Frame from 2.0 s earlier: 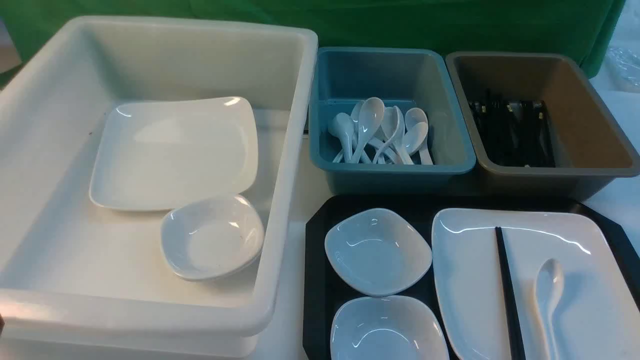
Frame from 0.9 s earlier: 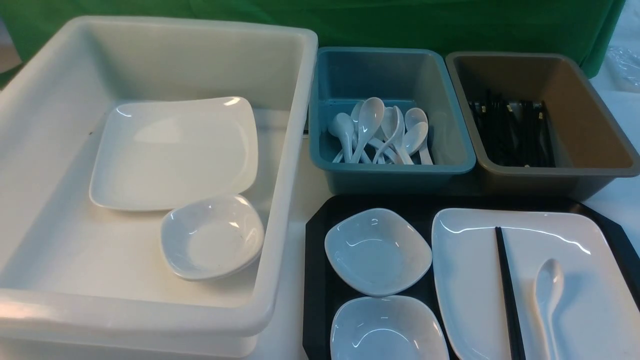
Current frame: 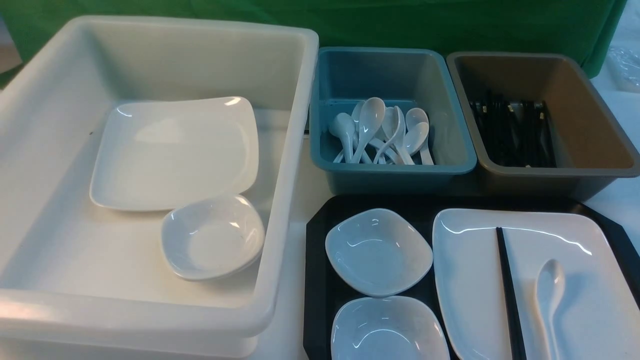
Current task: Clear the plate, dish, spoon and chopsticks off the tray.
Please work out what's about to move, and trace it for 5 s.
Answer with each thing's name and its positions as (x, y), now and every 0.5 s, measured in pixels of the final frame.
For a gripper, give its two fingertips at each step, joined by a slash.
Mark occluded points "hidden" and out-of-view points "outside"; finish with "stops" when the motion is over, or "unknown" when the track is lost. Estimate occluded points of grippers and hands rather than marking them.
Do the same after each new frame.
white soup spoon: (549, 306) (549, 306) (549, 306) (549, 306) (534, 289) (473, 193) (413, 98) (403, 134) stops
robot's left gripper: outside (154, 156)/(156, 156) (368, 251)/(370, 253) (446, 239)/(447, 240) (445, 225)/(446, 227) (322, 80)/(323, 80) (274, 123)/(276, 123) (312, 148)/(313, 149) (391, 225)/(393, 226) (392, 268)/(393, 269) (392, 269)/(394, 270)
robot's right gripper: outside outside (598, 309)/(602, 309) (530, 333)/(560, 336) (538, 329)/(551, 330) (488, 121)/(499, 122) (401, 78)/(421, 82) (470, 75)/(475, 75) (517, 273)/(555, 271) (503, 321)/(539, 320) (523, 331)/(535, 330)

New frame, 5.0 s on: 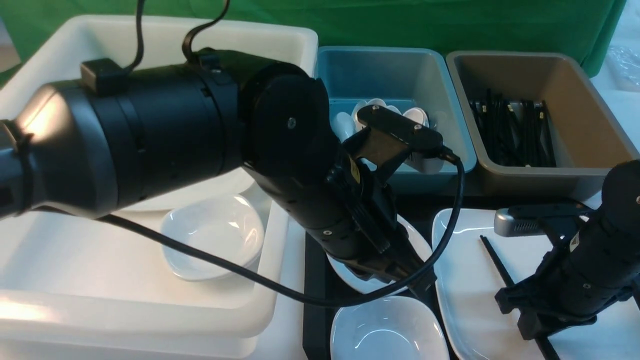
black chopsticks: (520, 301) (554, 122) (535, 89) (521, 130) stops
small white dish: (388, 338) (388, 338) (388, 338) (388, 338) (388, 338) (388, 338) (388, 338) (389, 339) (391, 341) (395, 334) (383, 282)
robot's left gripper: (392, 269)/(394, 270) (452, 129)/(454, 130) (463, 85)/(465, 86) (395, 198)/(397, 199) (352, 289)/(354, 290) (351, 293)/(363, 312) (350, 288)/(366, 314) (342, 295)/(361, 318) (350, 313)/(368, 331) (367, 310)/(373, 315) (379, 264)/(381, 266)
robot's right gripper: (523, 331)/(535, 330) (543, 123)/(555, 123) (526, 69)/(537, 70) (554, 109)/(571, 109) (579, 196)/(581, 195) (594, 267)/(595, 266) (593, 256)/(595, 254) (593, 255)/(594, 254) (592, 255)/(593, 254) (592, 254)/(593, 253) (583, 242)/(585, 241)

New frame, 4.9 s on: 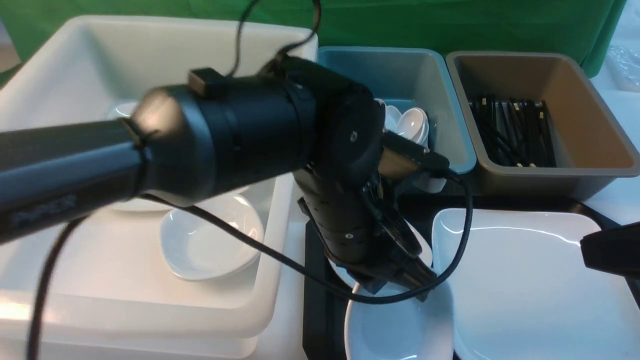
small white dish: (399, 322) (321, 124) (182, 179) (180, 222) (197, 235) (211, 235) stops
small white dish: (378, 252) (378, 252) (378, 252) (378, 252) (378, 252) (378, 252) (378, 252) (378, 252) hidden (360, 208) (260, 106)
robot's left gripper: (377, 276)/(380, 279) (262, 96)/(265, 96) (134, 178)/(136, 177) (133, 226)/(137, 222) (120, 234)/(150, 214) (269, 158)/(270, 158) (393, 256)/(404, 267) (383, 272)/(408, 308) (388, 279)/(396, 293) (399, 253)/(401, 255) (365, 109)/(367, 111)
robot's right gripper: (588, 250)/(589, 249) (601, 127)/(602, 125) (375, 189)/(376, 187) (299, 152)/(300, 150) (296, 148)/(297, 146) (482, 123)/(485, 121) outside outside (559, 296)/(560, 295) (551, 254)/(553, 253) (557, 186)/(558, 186)

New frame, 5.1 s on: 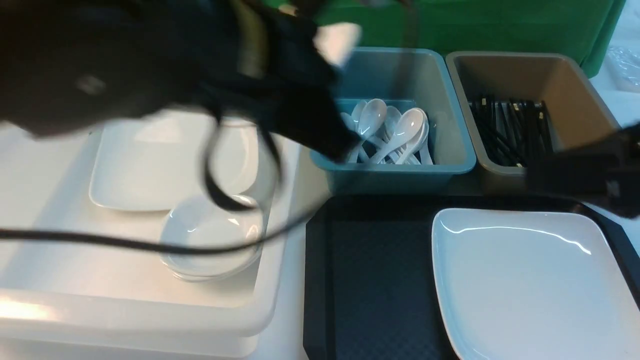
small white dish: (235, 80) (208, 198) (205, 227) (208, 233) stops
white square plate: (536, 292) (536, 292) (536, 292) (536, 292) (536, 292) (536, 292) (538, 294) (541, 298) (501, 268) (443, 178) (332, 103)
robot's left gripper: (305, 88)/(307, 90) (211, 188)/(213, 189) (225, 225)/(236, 232) (241, 158)/(270, 167) (414, 174)/(415, 175) (428, 206)/(458, 218) (432, 222)/(466, 232) (459, 237)/(468, 239) (457, 179)/(460, 179) (415, 75)/(417, 75) outside
robot's right gripper: (528, 171)/(529, 171) (370, 176)/(371, 175) (363, 165)/(364, 164) (466, 127)/(468, 126) outside outside outside outside outside outside (468, 73)/(470, 72)

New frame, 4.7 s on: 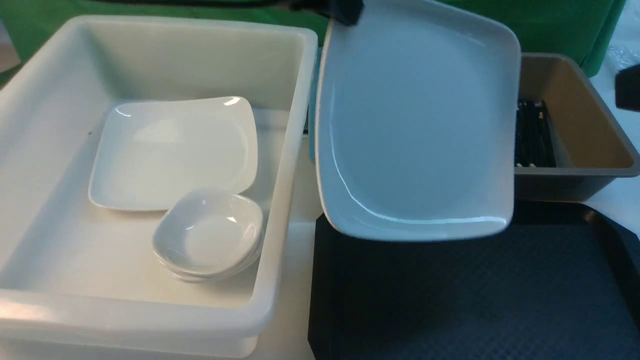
white square plate: (417, 118) (276, 93) (135, 68) (152, 96) (170, 124) (176, 140) (173, 148) stops
robot's left gripper: (339, 1)/(342, 1) outside (31, 76)/(33, 74) (80, 135)/(81, 133) (82, 154)/(91, 144) (68, 157)/(103, 139) (83, 159)/(85, 158) (177, 103)/(177, 103) (151, 123)/(151, 123) (146, 244)/(146, 244) (102, 207)/(102, 207)
robot's right gripper: (619, 86)/(621, 85) (380, 70)/(382, 69) (293, 58)/(295, 56) (293, 59)/(295, 58) (293, 60)/(295, 59) (296, 72)/(298, 70) (298, 75)/(300, 74) outside outside outside outside

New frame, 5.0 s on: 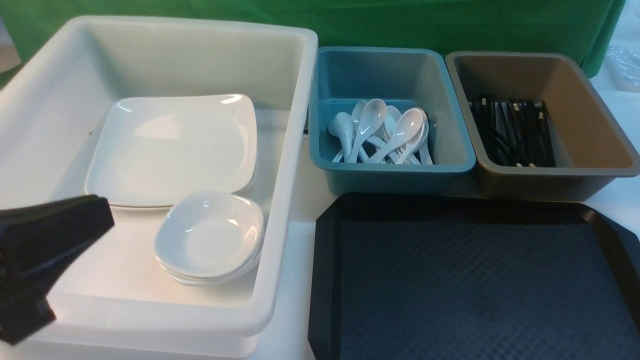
robot's left gripper: (102, 207)/(102, 207) (89, 209)/(89, 209) outside outside (5, 317)/(5, 317) stops

